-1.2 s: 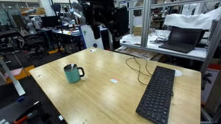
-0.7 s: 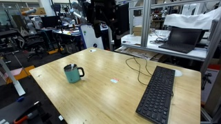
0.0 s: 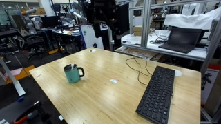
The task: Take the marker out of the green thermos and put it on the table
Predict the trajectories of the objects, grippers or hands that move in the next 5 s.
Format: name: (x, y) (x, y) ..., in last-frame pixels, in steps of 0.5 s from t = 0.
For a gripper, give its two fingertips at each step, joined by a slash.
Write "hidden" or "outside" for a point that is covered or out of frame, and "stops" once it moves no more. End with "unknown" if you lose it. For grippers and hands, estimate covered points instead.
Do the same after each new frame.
black robot gripper: (98, 37)/(118, 47) (98, 37)/(118, 47) (98, 37)/(118, 47) (98, 37)/(118, 47) (95, 36)/(109, 47) (86, 41)/(91, 50) (75, 48)/(75, 55) (72, 55)/(69, 60) (73, 60)/(68, 64) (73, 60)/(68, 64) (74, 61)/(69, 65)

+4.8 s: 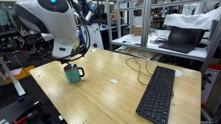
black and white marker: (73, 71) (73, 71) (73, 71) (73, 71) (73, 71) hidden hidden hidden (78, 61) (85, 59) (96, 73)
green thermos mug: (73, 73) (73, 73) (73, 73) (73, 73) (73, 73) (74, 73) (75, 72) (76, 72) (77, 72) stops
black robot gripper: (74, 60)/(69, 64) (75, 62)/(69, 66) (76, 63)/(69, 66) (77, 63)/(68, 67) (77, 64)/(69, 67) (76, 64)/(70, 67) (75, 65)/(72, 67) (74, 63)/(72, 64) (77, 55)/(75, 56) (83, 53)/(81, 54) (95, 68)/(93, 69)

